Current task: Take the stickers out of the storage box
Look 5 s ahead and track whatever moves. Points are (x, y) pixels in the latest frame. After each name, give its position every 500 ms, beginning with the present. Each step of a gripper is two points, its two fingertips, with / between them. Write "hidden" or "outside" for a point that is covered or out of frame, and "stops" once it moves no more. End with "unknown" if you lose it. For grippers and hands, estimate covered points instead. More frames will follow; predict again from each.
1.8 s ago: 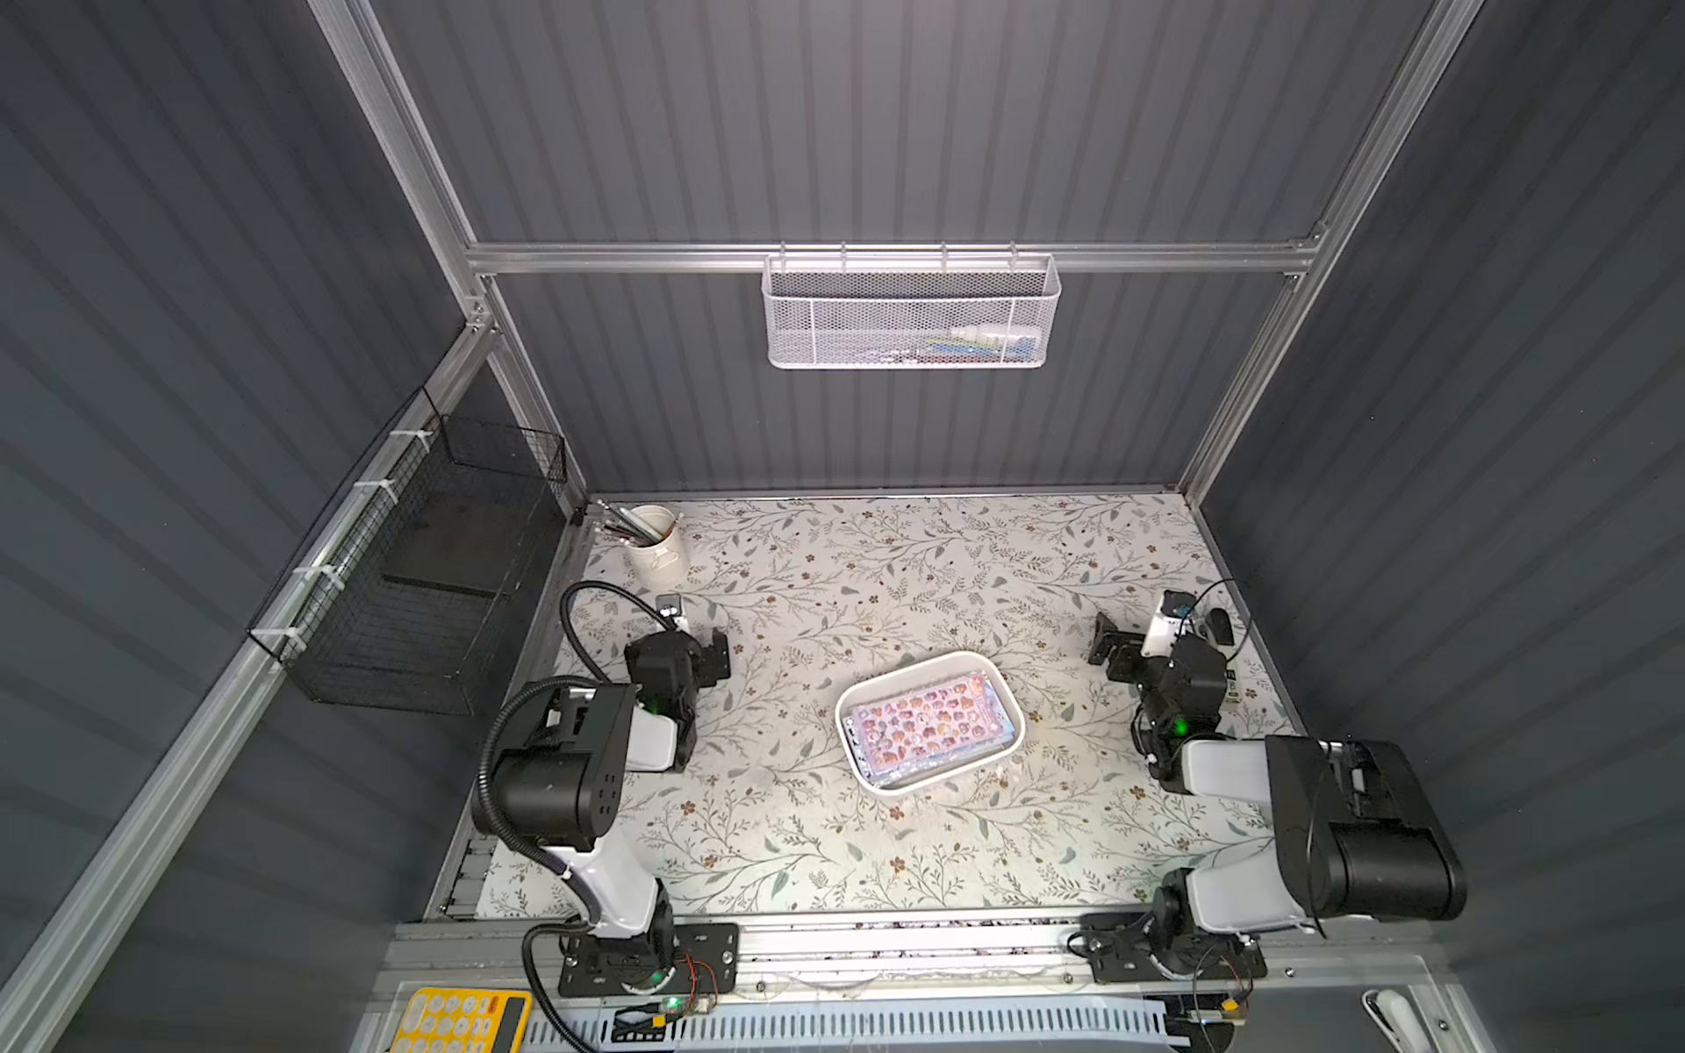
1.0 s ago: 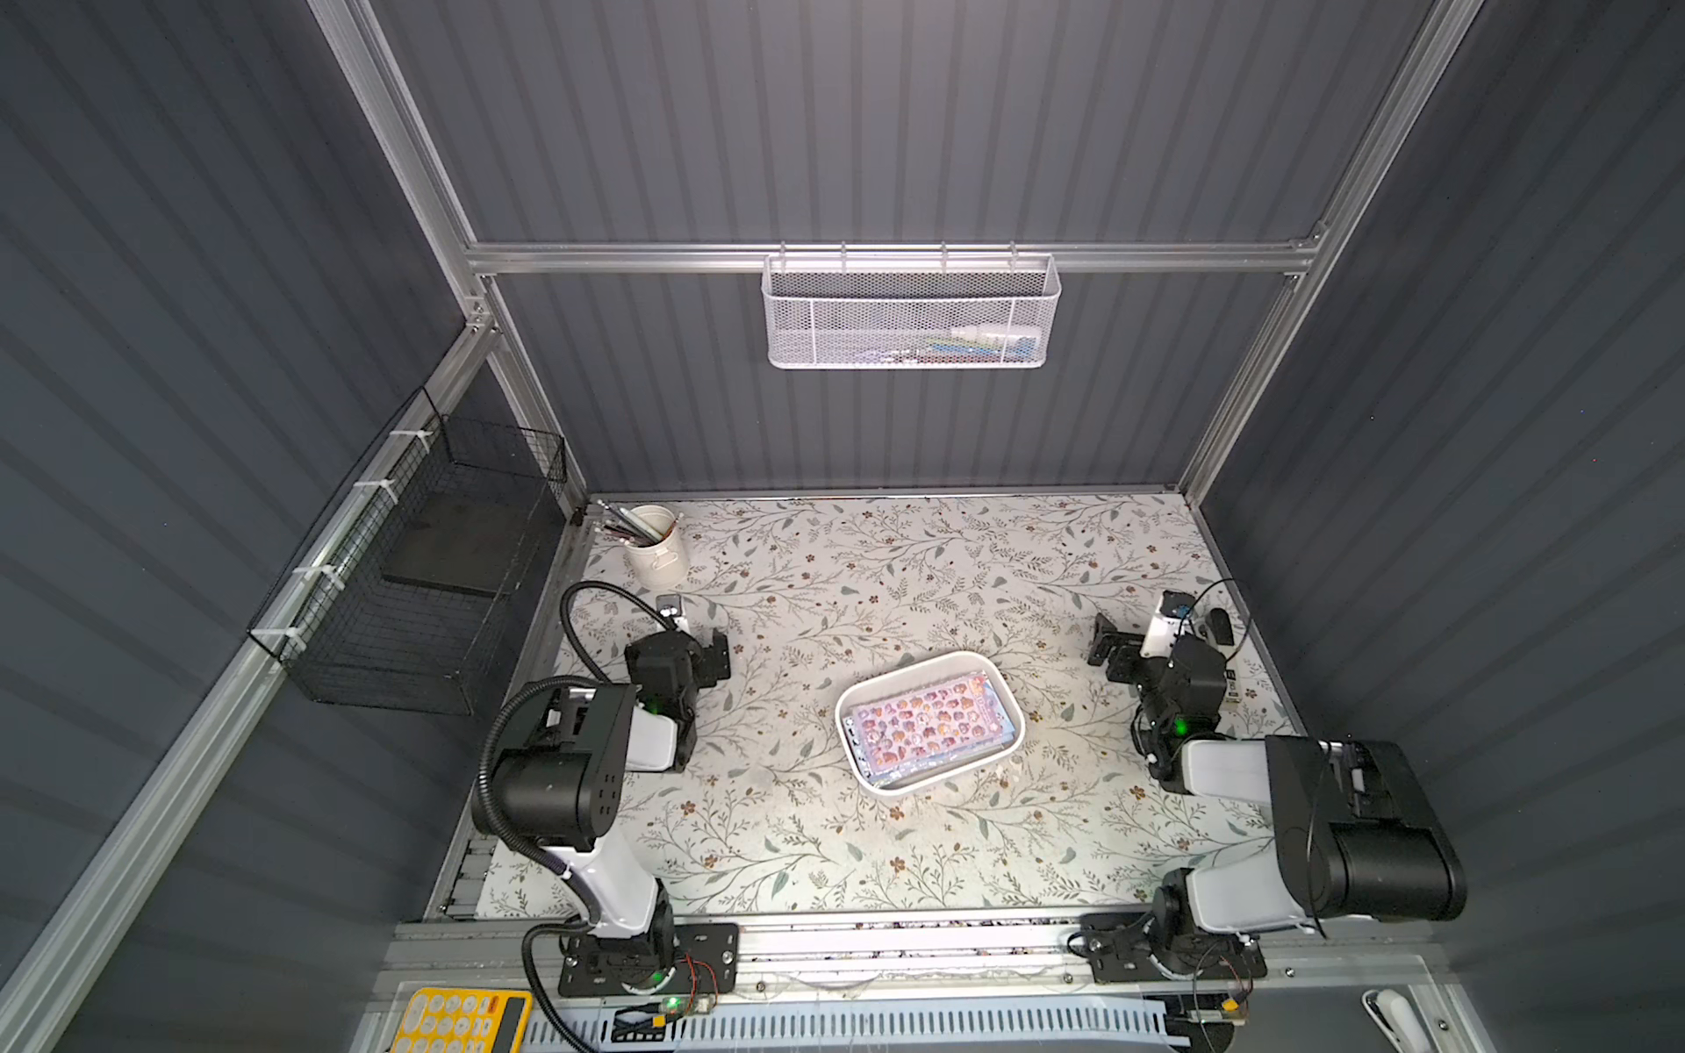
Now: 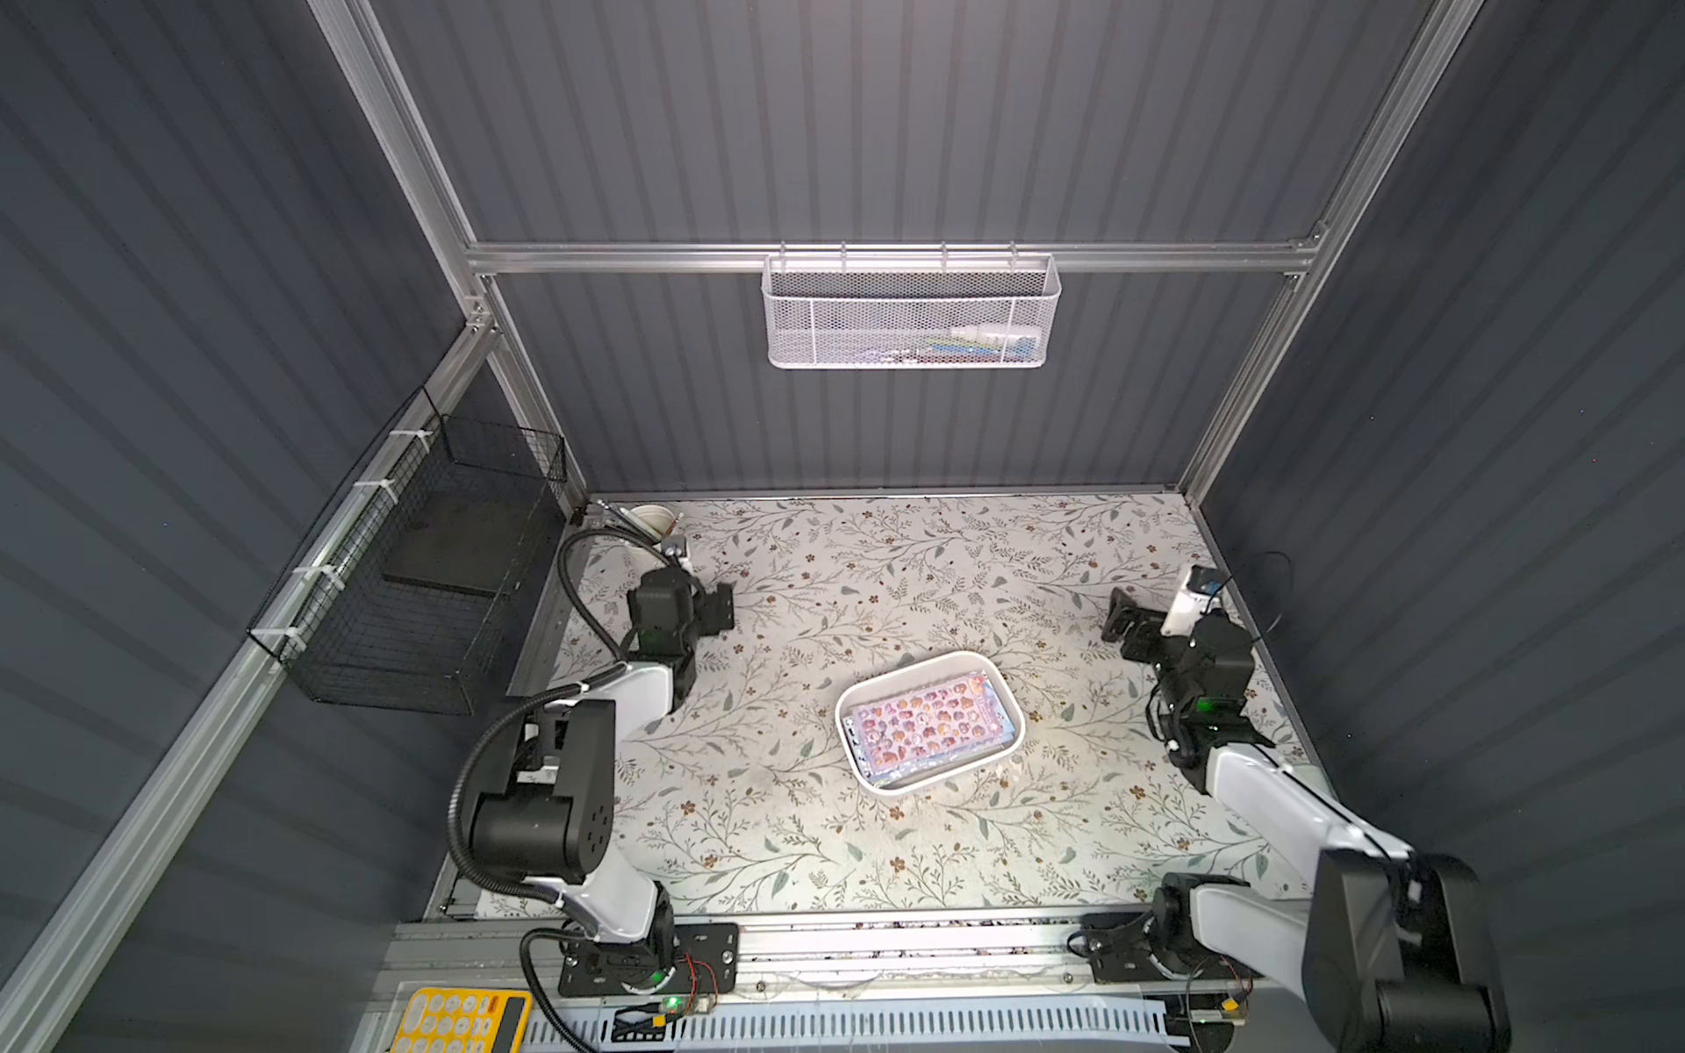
white storage box: (929, 721) (929, 721) (929, 721) (926, 712) (922, 704) (917, 696) (908, 687) (899, 679) (889, 670) stops
pink sticker sheet: (929, 721) (929, 721) (929, 721) (924, 714) (919, 707) (914, 701) (906, 693) (897, 684) (889, 675) stops
robot's left gripper: (659, 591)/(721, 588) (822, 527)/(862, 536) (827, 644)/(848, 650) (824, 678)/(843, 682) (818, 697)/(836, 701) (821, 669)/(840, 673) (840, 663)/(852, 666) (837, 686)/(842, 687) (831, 689)/(837, 690) (814, 668)/(834, 670) (809, 673)/(838, 675)
robot's right gripper: (1118, 592)/(1183, 603) (1060, 665)/(1090, 666) (1011, 788)/(1027, 787) (987, 774)/(1003, 774) (942, 693)/(958, 693) (948, 651)/(949, 651) (1017, 726)/(1017, 726) (991, 740)/(992, 740) (945, 679)/(947, 679) (965, 660)/(980, 661) (933, 646)/(958, 644)

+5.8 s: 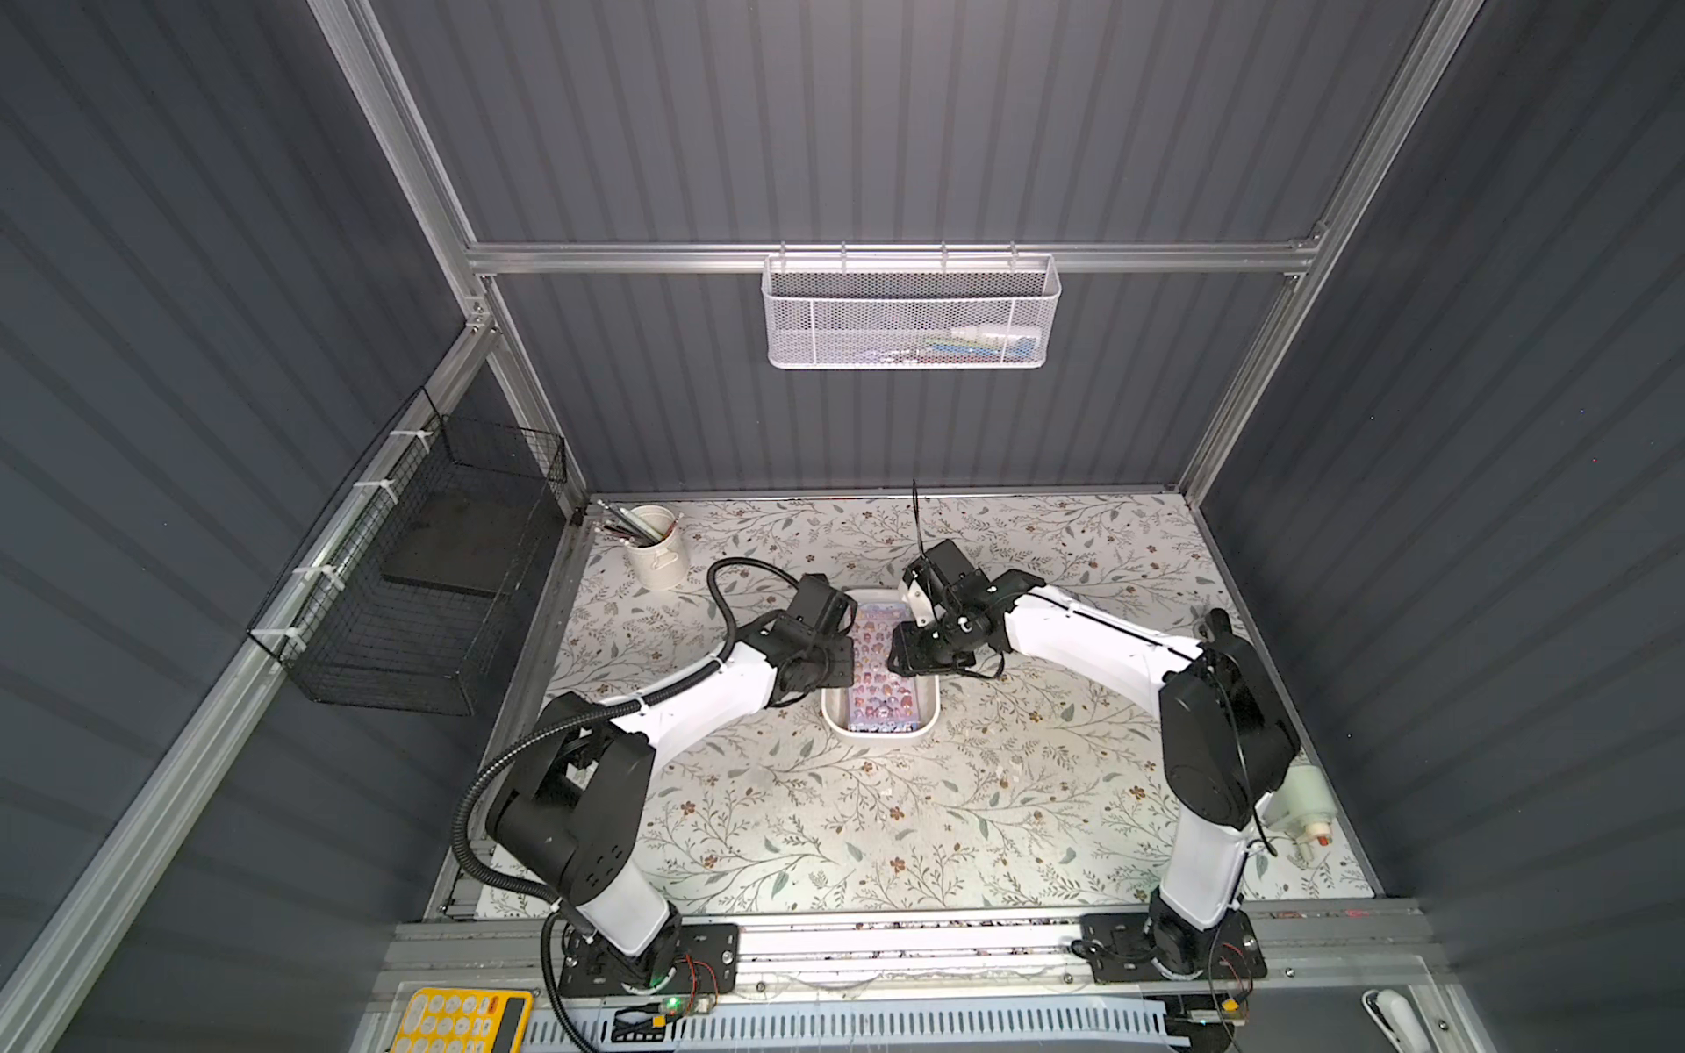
pink sticker sheet: (882, 669) (882, 669) (878, 669) (874, 669) (871, 669) (869, 669) (866, 669) (863, 668) (861, 667) (863, 660) (886, 632)
robot's right gripper: (888, 662)/(914, 660) (887, 665)/(914, 663) (879, 658)/(899, 658) (884, 659)/(907, 659) (877, 655)/(896, 656) (879, 658)/(901, 659) (877, 658)/(893, 660) (875, 659)/(887, 661) (872, 650)/(881, 651) (876, 653)/(877, 654) (894, 632)/(894, 632)

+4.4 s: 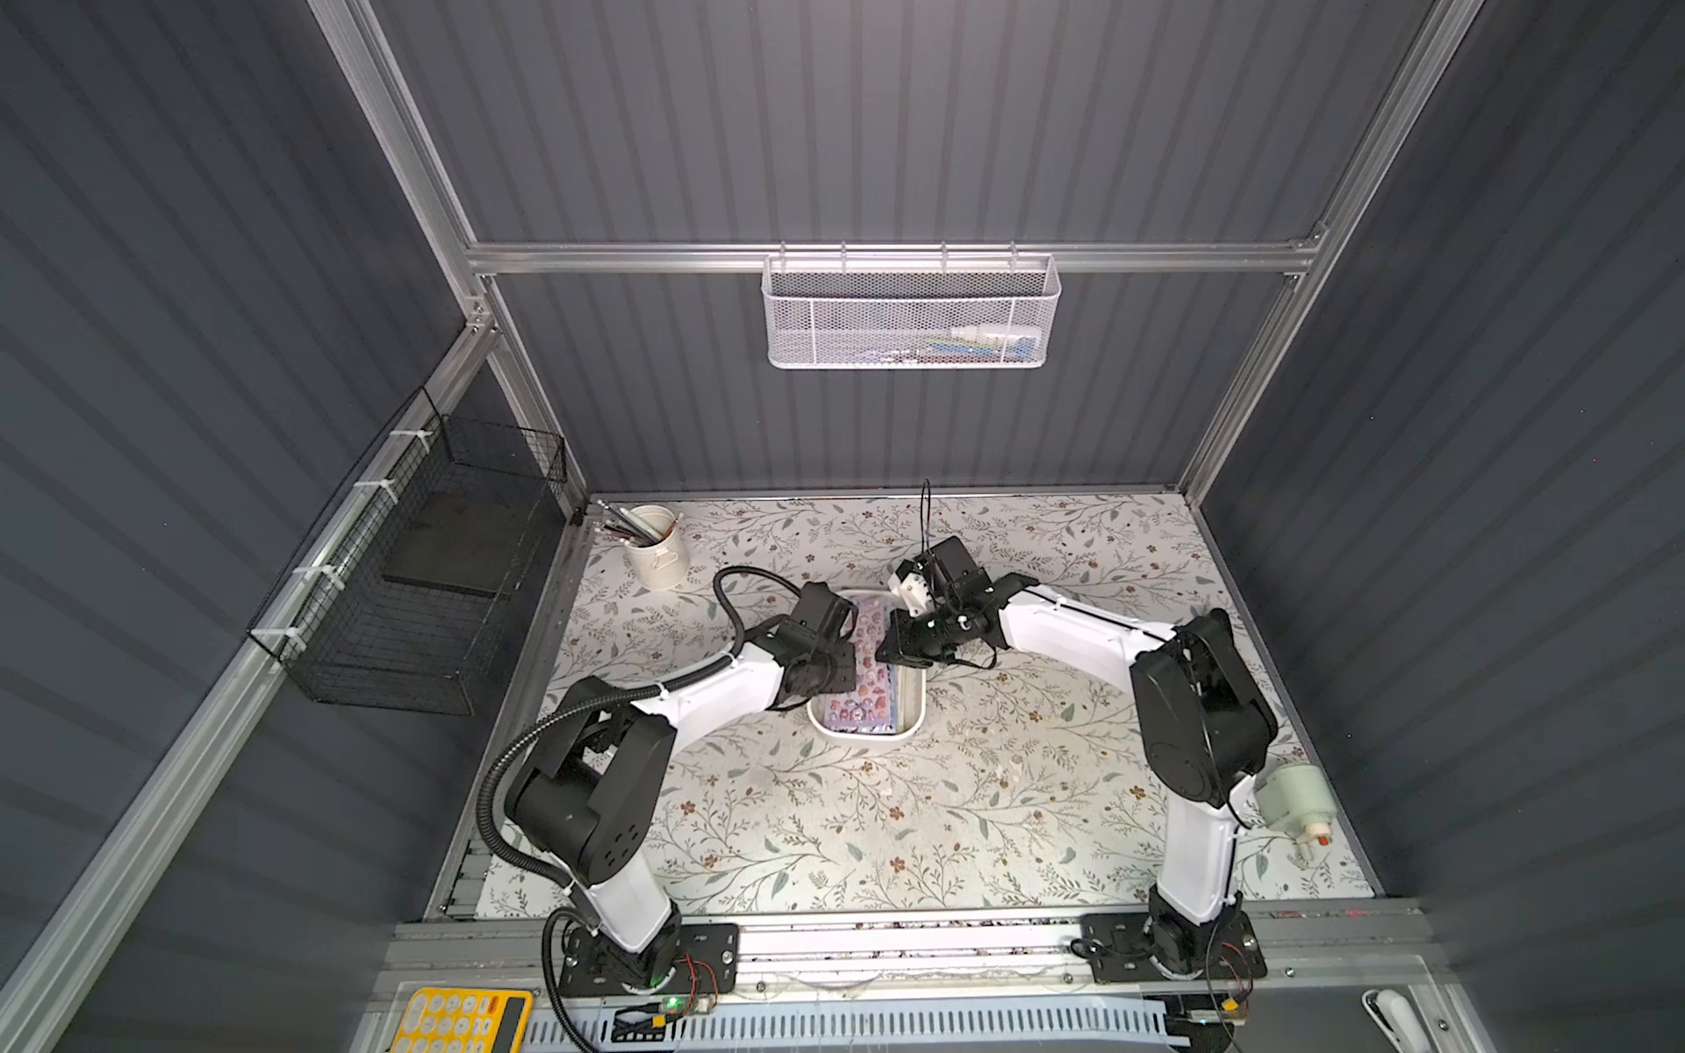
pink sticker sheet: (858, 666) (881, 638) (917, 600) (986, 563) (1047, 555) (1066, 579) (1065, 589) (1064, 599) stops
robot's left gripper: (831, 671)/(845, 670) (826, 659)/(845, 659) (812, 655)/(832, 654) (799, 666)/(819, 668) (798, 675)/(817, 678) (802, 673)/(821, 676) (802, 672)/(821, 675) (789, 643)/(820, 647) (768, 651)/(805, 652) (797, 667)/(819, 666) (810, 669)/(813, 668)
robot's right gripper: (875, 653)/(878, 654) (886, 640)/(886, 640) (936, 594)/(936, 594) (1007, 554)/(1007, 554) (1062, 542)/(1063, 542) (1088, 564)/(1088, 564) (1098, 574)/(1111, 576) (1089, 519)/(1118, 525) (953, 587)/(990, 586) (920, 656)/(953, 654) (901, 657)/(927, 656)

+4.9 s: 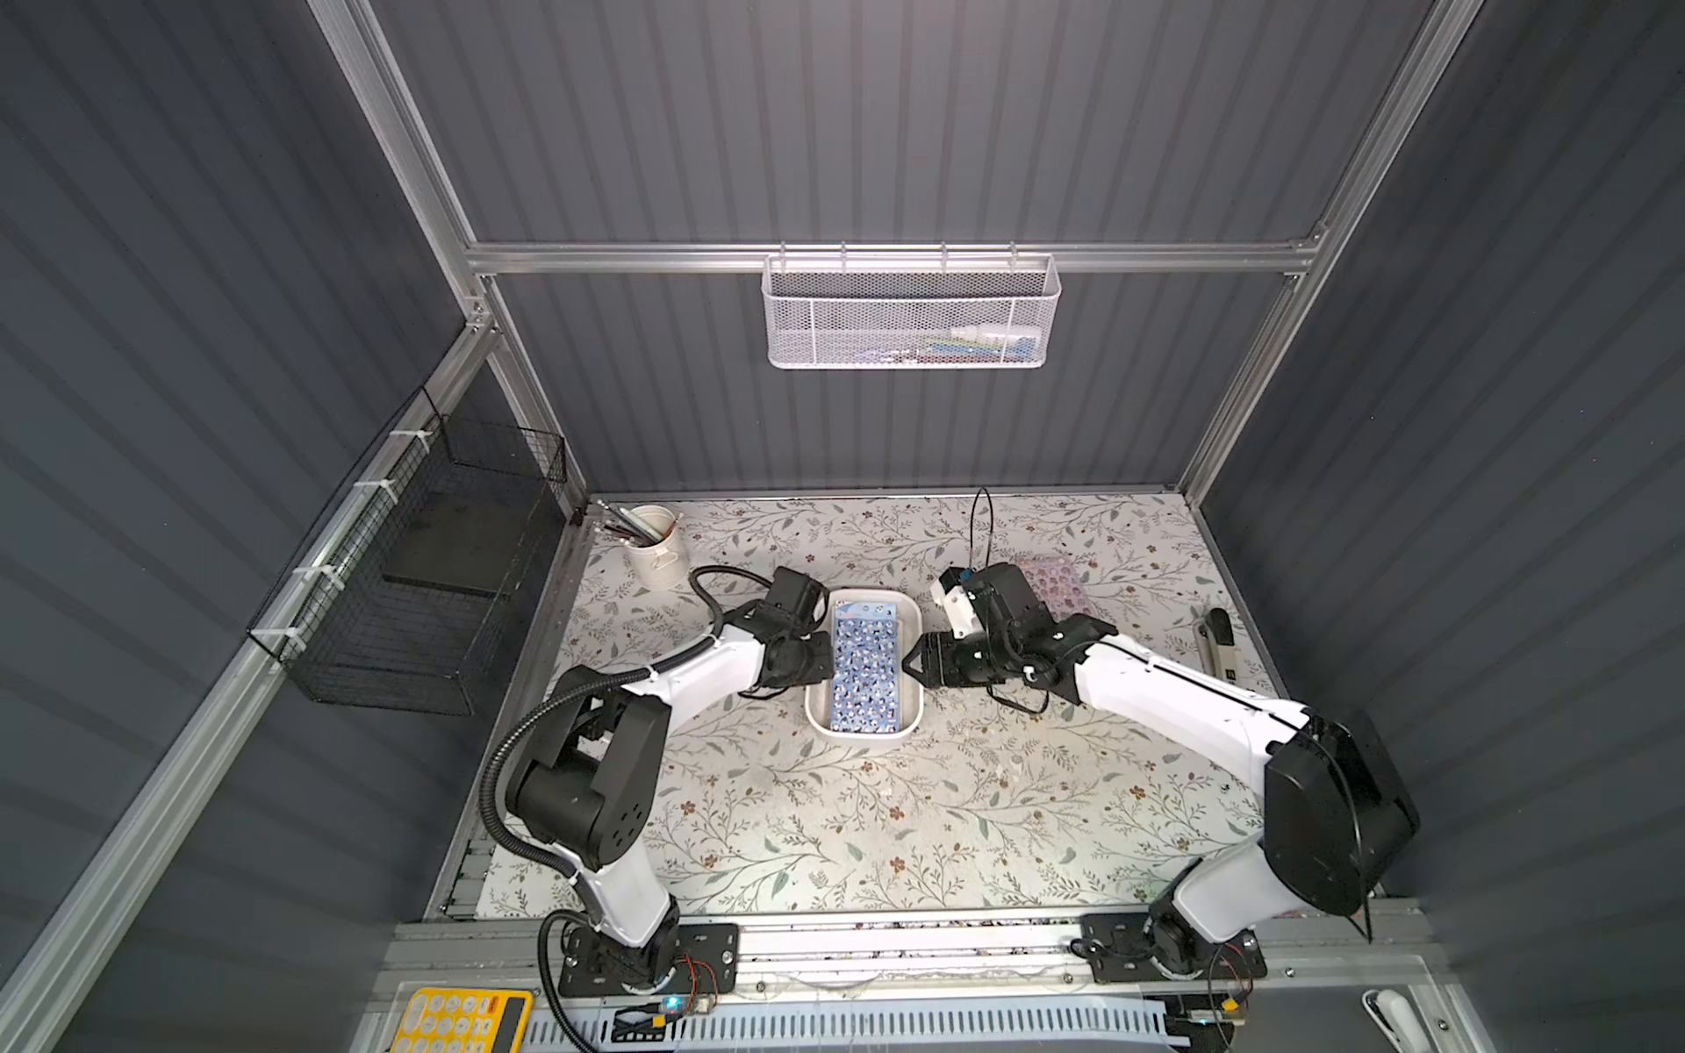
white storage box: (866, 666) (842, 674) stops
blue sticker sheet: (866, 669) (842, 677) (838, 685) (834, 689) (829, 688) (827, 685) (829, 679) (842, 651) (907, 601) (969, 596) (982, 602)
robot's left gripper: (811, 667)/(818, 666) (790, 680)/(792, 679) (780, 697)/(783, 696) stops
robot's right gripper: (904, 662)/(932, 661) (873, 650)/(893, 647) (836, 686)/(861, 678) (831, 686)/(864, 675) (822, 685)/(853, 678) (814, 674)/(837, 670) (816, 673)/(824, 672) (840, 648)/(842, 648) (923, 597)/(925, 597) (989, 592)/(990, 593) (1012, 590)/(1014, 591)

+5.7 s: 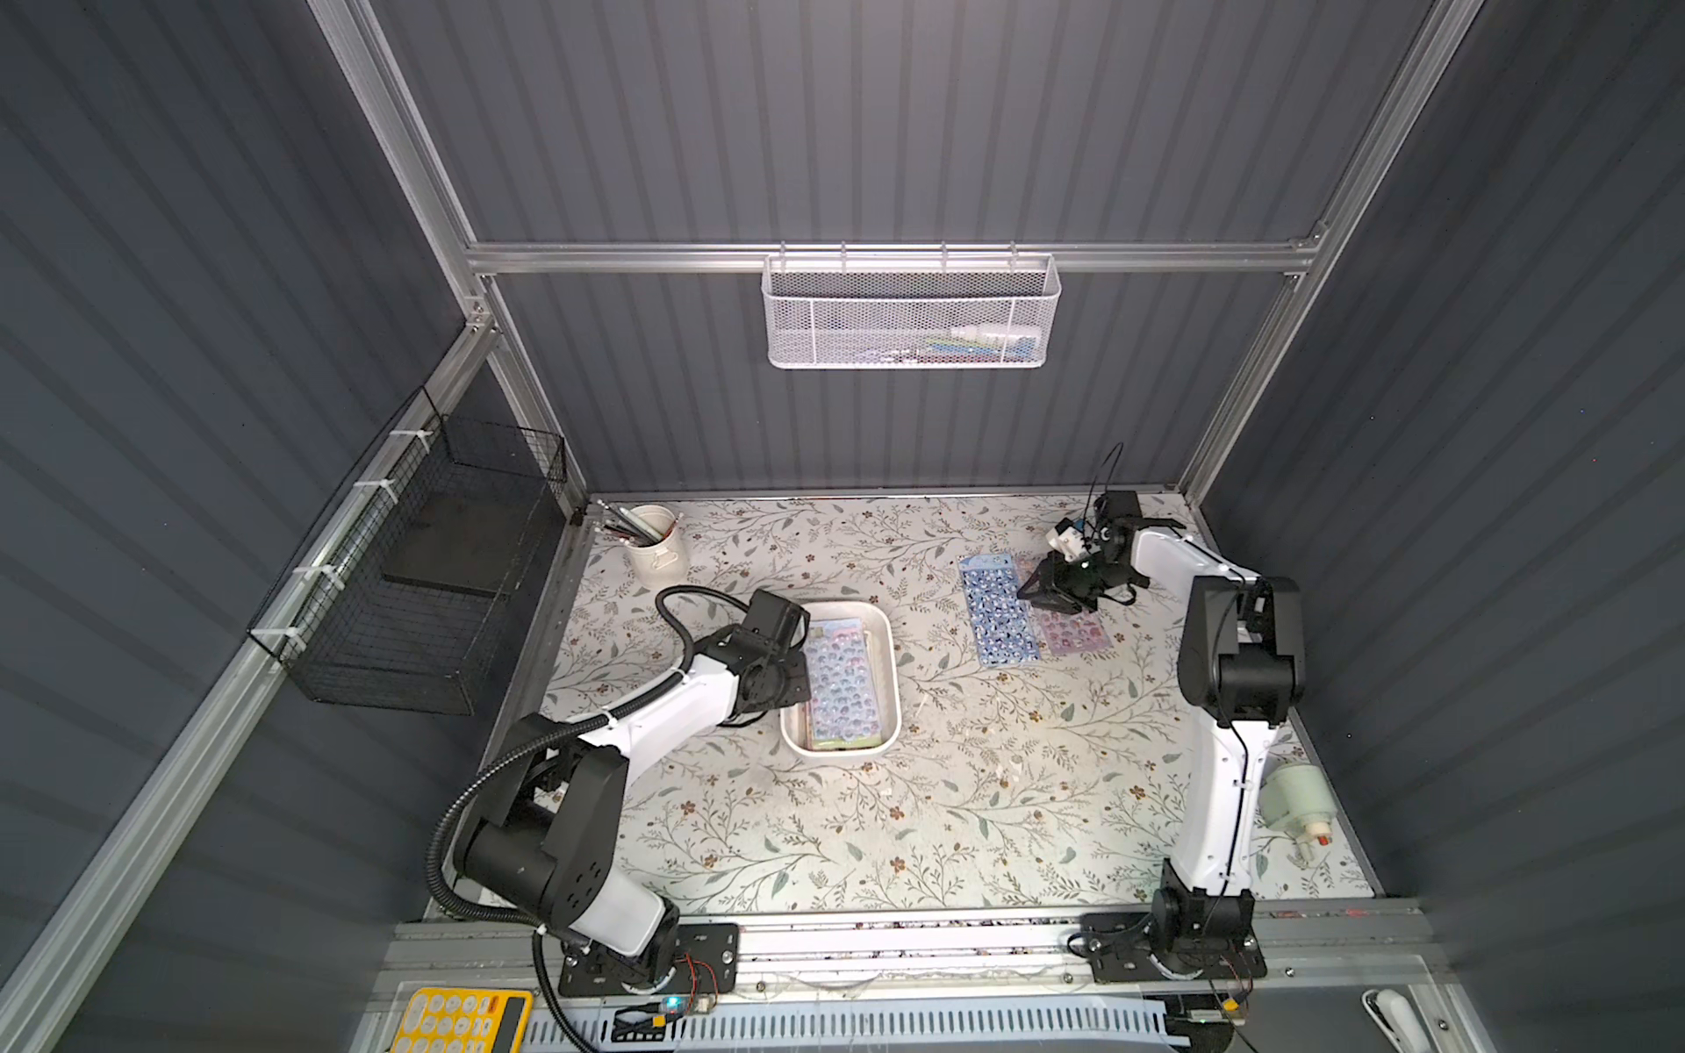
white storage box: (840, 679) (835, 684) (821, 697) (815, 692) (806, 684) (795, 684) (784, 687) stops
pale lavender sticker sheet: (840, 679) (835, 682) (821, 696) (815, 690) (807, 682) (797, 682) (786, 687) (776, 691) (769, 691) (768, 682) (781, 654)
green sticker sheet: (842, 687) (835, 692) (823, 704) (817, 700) (810, 692) (800, 692) (789, 694) stops
robot's left gripper: (787, 687)/(790, 687) (782, 686)/(785, 686) (761, 709)/(764, 708) (756, 701)/(759, 700) (760, 693)/(762, 692) (744, 701)/(747, 699) (730, 708)/(733, 707) stops
robot's right gripper: (1019, 591)/(1032, 598) (1029, 569)/(1047, 578) (982, 565)/(1004, 568) (882, 646)/(907, 639) (814, 667)/(838, 658) (801, 669)/(825, 659) (786, 679)/(814, 666) (779, 687)/(800, 680) (777, 687)/(788, 684) (780, 690)/(782, 689) (790, 654)/(790, 654)

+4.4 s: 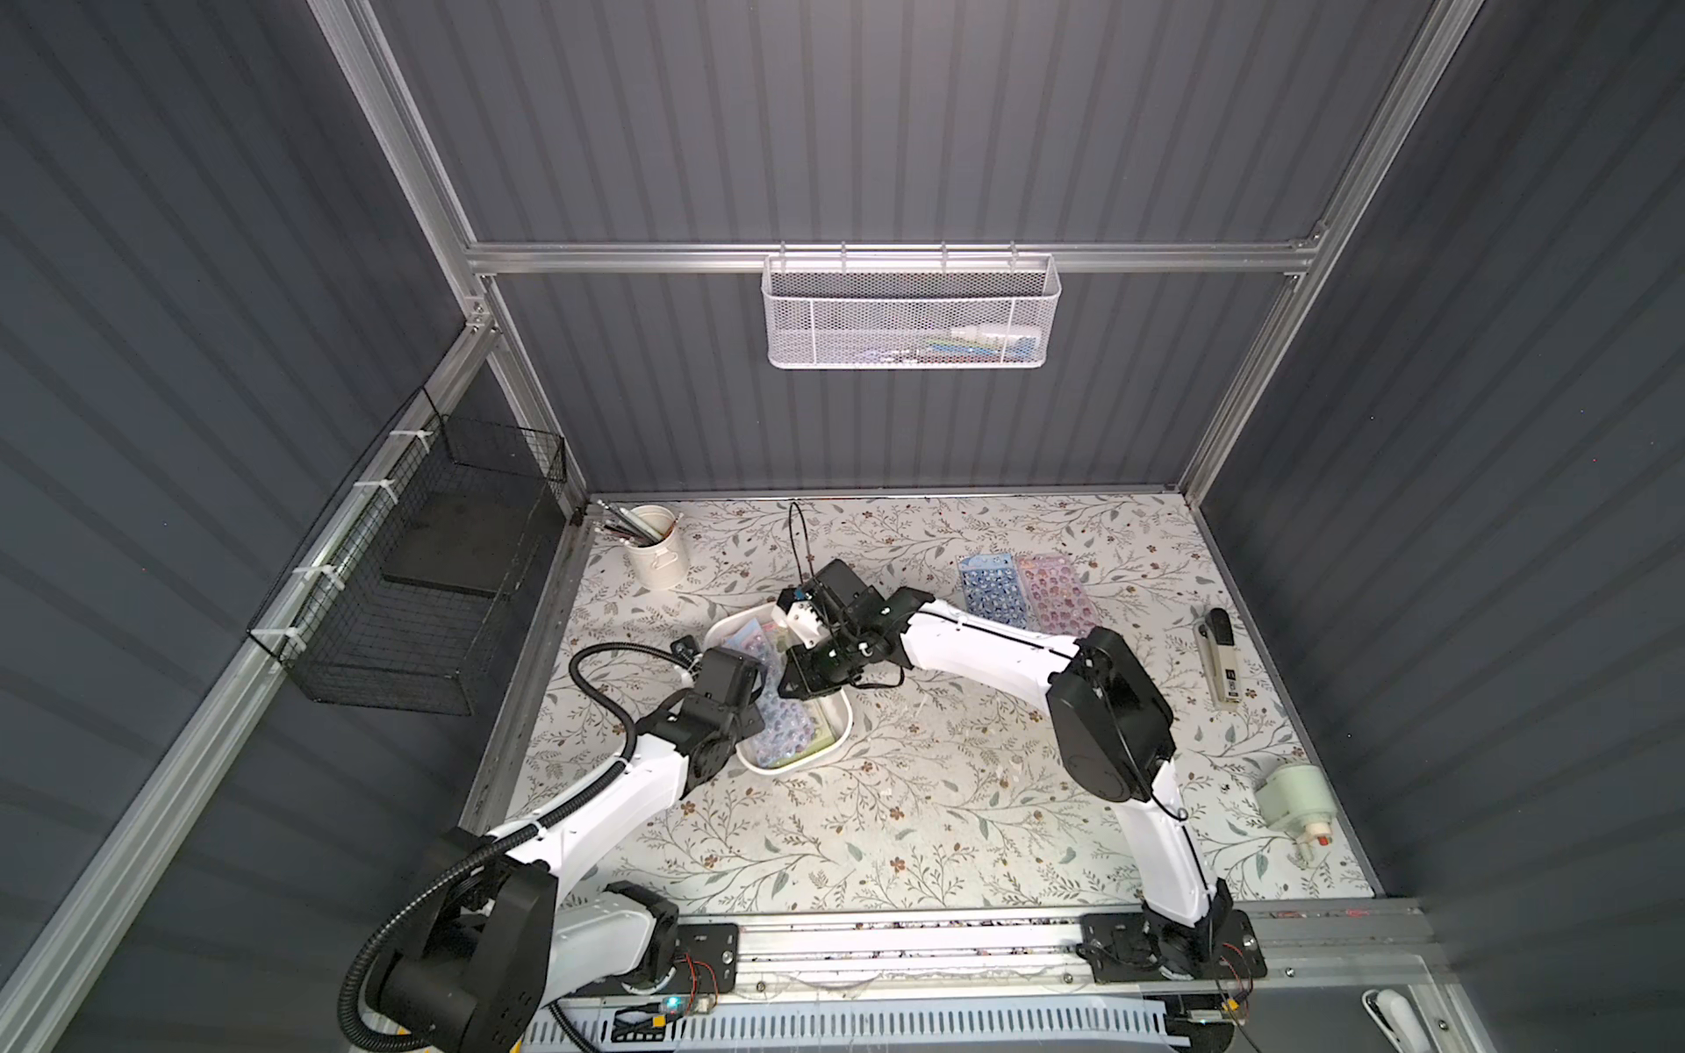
white storage box: (777, 687) (777, 687) (777, 691) (780, 696) (794, 700) (798, 698) (798, 698) (798, 702) (800, 714) stops
pale lavender sticker sheet: (769, 687) (766, 661) (841, 629) (906, 605) (928, 613) (934, 612) stops
robot's right gripper: (778, 690)/(782, 689) (784, 663)/(785, 663) (844, 626)/(844, 626) (924, 607)/(925, 608) (936, 616)/(937, 616) (950, 617)/(953, 618) (959, 619)/(970, 623) (966, 592)/(980, 596) (941, 614)/(956, 617) (870, 654)/(888, 650) (847, 688)/(866, 682)

